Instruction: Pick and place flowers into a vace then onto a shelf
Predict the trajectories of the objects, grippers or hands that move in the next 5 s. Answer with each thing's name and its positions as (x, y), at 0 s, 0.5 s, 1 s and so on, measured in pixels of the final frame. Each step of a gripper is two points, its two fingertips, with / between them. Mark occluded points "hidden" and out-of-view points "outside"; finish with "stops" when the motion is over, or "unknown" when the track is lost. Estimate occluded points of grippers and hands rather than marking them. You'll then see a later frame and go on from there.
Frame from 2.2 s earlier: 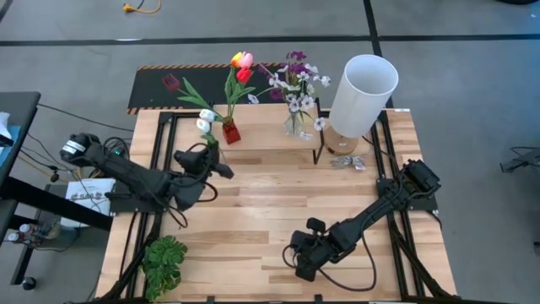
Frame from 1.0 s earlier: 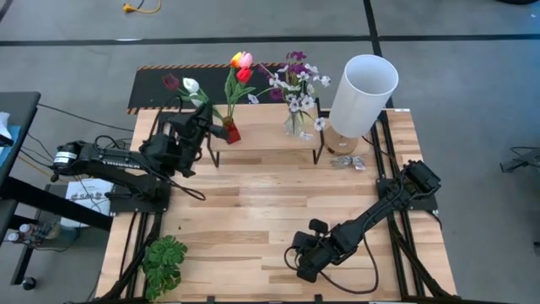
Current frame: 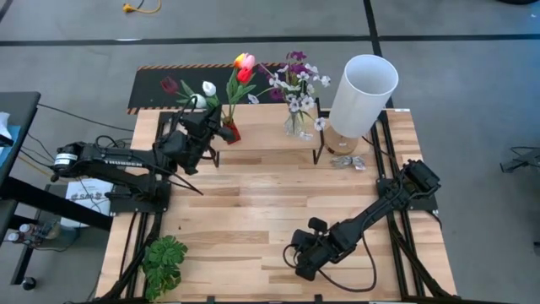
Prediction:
white tulip bunch: (208, 101) (209, 106) (208, 112) (206, 111) (206, 111) (207, 111) (209, 112) (212, 112) stops
robot's left gripper: (221, 104)/(221, 104) (219, 104)/(224, 105) (218, 110)/(229, 115) (213, 105)/(220, 107) (217, 102)/(217, 102) (223, 107)/(223, 107) (225, 112)/(225, 112) (227, 111)/(230, 112) (224, 111)/(234, 116) (219, 113)/(229, 118) (215, 117)/(226, 122)

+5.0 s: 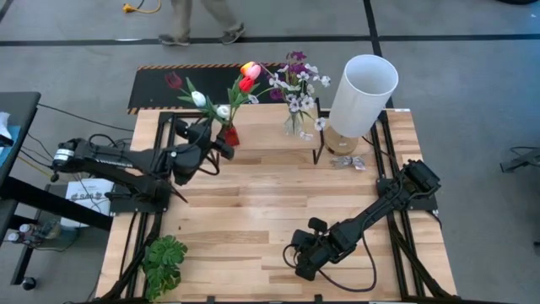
white tulip bunch: (214, 111) (218, 111) (219, 111) (219, 111) (220, 110) (221, 106) (223, 103) stops
red glass vase: (229, 134) (229, 134) (229, 134) (229, 134) (230, 133) (231, 130) (233, 126) stops
dark purple tulip: (192, 95) (192, 95) (192, 95) (192, 95) (193, 93) (194, 90) (196, 86) stops
robot's left gripper: (215, 117)/(226, 122) (218, 132)/(229, 138) (221, 156)/(221, 156) (222, 151)/(222, 151) (227, 145)/(227, 145) (229, 141)/(229, 141) (232, 135)/(232, 135) (237, 135)/(237, 135) (247, 185)/(247, 185) (207, 155)/(207, 155) (143, 118)/(143, 118)
robot's right gripper: (298, 252)/(299, 249) (299, 252)/(299, 249) (299, 249)/(300, 246) (300, 247)/(301, 244) (298, 245)/(299, 242) (298, 246)/(300, 243) (298, 245)/(300, 242) (300, 241)/(301, 238) (312, 232)/(312, 231) (335, 149)/(335, 149) (394, 116)/(394, 116)

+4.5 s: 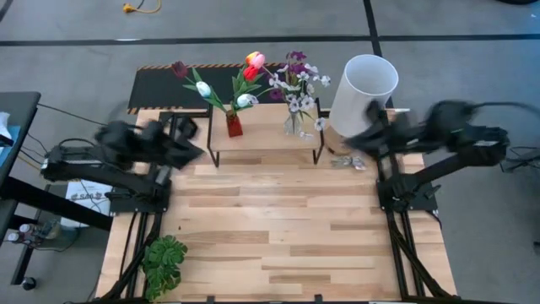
robot's left gripper: (207, 155)/(207, 155) (143, 118)/(143, 118) (123, 116)/(123, 116) (142, 127)/(142, 127) (184, 149)/(184, 149) (203, 161)/(203, 161) (212, 171)/(212, 171) stops
robot's right gripper: (335, 149)/(335, 149) (394, 116)/(394, 116) (408, 118)/(408, 118) (386, 130)/(386, 130) (356, 153)/(356, 153) (345, 164)/(345, 164) (340, 169)/(340, 169) stops

